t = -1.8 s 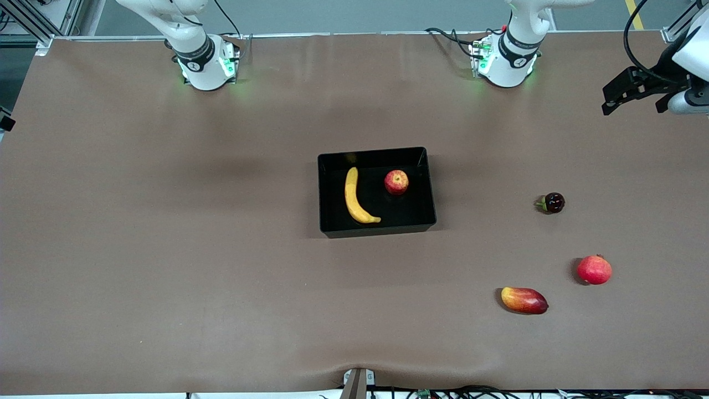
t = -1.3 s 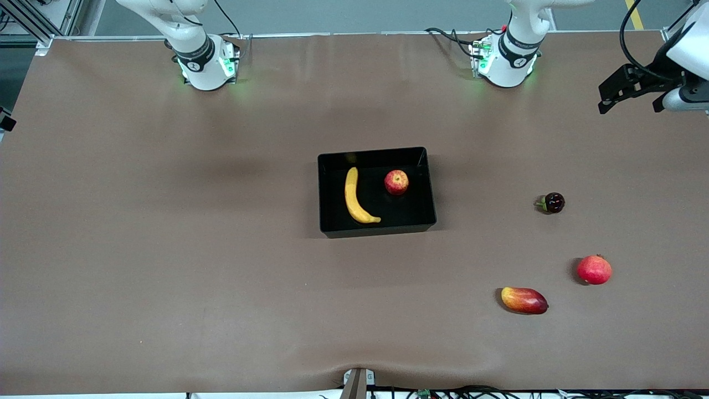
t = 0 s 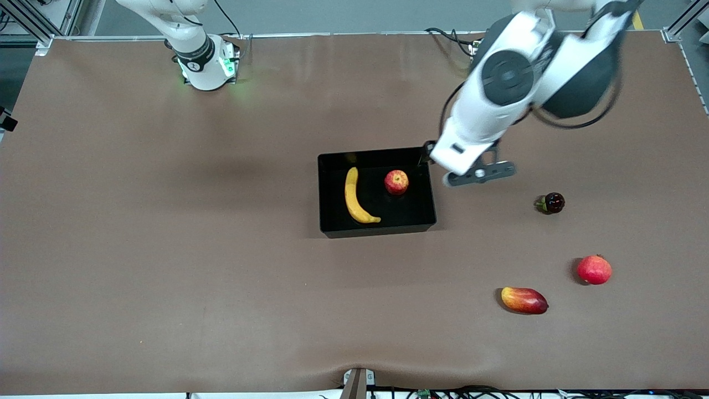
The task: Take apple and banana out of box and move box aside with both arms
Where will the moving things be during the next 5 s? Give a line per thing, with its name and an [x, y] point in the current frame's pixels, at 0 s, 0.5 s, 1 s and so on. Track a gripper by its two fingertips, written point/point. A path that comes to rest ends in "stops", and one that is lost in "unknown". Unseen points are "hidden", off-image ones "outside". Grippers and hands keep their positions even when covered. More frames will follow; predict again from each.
red-yellow apple: [397, 182] hidden hidden [397, 182] [397, 182] hidden [472, 217] [497, 228] [513, 239] [510, 244] hidden
robot's left gripper: [432, 161]/[470, 154] [397, 184]/[428, 174] [384, 187]/[411, 172] [383, 190]/[408, 174] [385, 190]/[403, 178] [377, 196]/[396, 183] [431, 211]/[455, 198] [494, 236]/[518, 226] [509, 251]/[530, 241] [499, 251]/[518, 241] [493, 251]/[520, 239]
robot's right gripper: outside/[13, 126] outside/[13, 126] outside/[14, 126] outside/[15, 126] outside/[19, 127] outside/[20, 127] outside/[20, 127] outside/[21, 128] outside/[32, 131] [20, 150]/[63, 156] [56, 173]/[96, 178]

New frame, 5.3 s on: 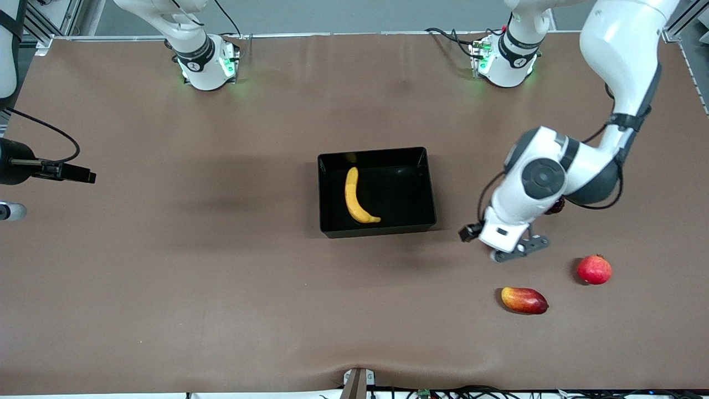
yellow banana: [357, 198] [357, 198] [357, 198] [357, 198] [354, 201] [375, 208] [432, 221] [520, 245] [565, 256] [568, 262] [561, 259]
robot's left gripper: [467, 238]/[498, 228] [383, 204]/[415, 198] [349, 202]/[378, 195] [340, 206]/[366, 200] [344, 206]/[355, 204] [344, 202]/[357, 201] [421, 215]/[436, 216] [515, 230]/[530, 234] [557, 244]/[570, 250] [561, 255]/[572, 261] [551, 254]/[562, 260]
robot's right gripper: [52, 173]/[93, 178] [52, 175]/[92, 180] [45, 175]/[85, 181] [46, 174]/[85, 181] [76, 176]/[110, 181] [130, 177]/[164, 182] [215, 179]/[249, 182] [282, 180]/[314, 181] [306, 192]/[335, 193] [310, 196]/[325, 196] [319, 196]/[321, 197]

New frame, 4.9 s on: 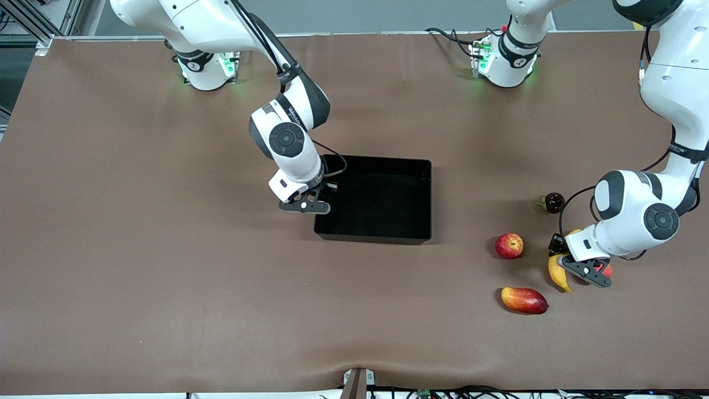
black box: [373, 199] [356, 207] [280, 208] [202, 209] [154, 210] stops
robot's left gripper: [552, 254]/[563, 260] [548, 253]/[565, 261] [562, 252]/[597, 264] [594, 233]/[636, 239] [598, 198]/[646, 196] [612, 181]/[661, 177] [608, 167]/[654, 160] [604, 143]/[653, 135] [599, 130]/[647, 122] [597, 127]/[644, 120] [601, 123]/[649, 118]
robot's right gripper: [319, 196]/[321, 196] [299, 198]/[301, 198] [186, 208]/[188, 208] [96, 208]/[98, 208] [98, 213]/[100, 213] [97, 213]/[109, 212] [42, 217]/[74, 206] [13, 188]/[62, 170] [29, 110]/[79, 100] [31, 99]/[80, 97] [21, 99]/[69, 98]

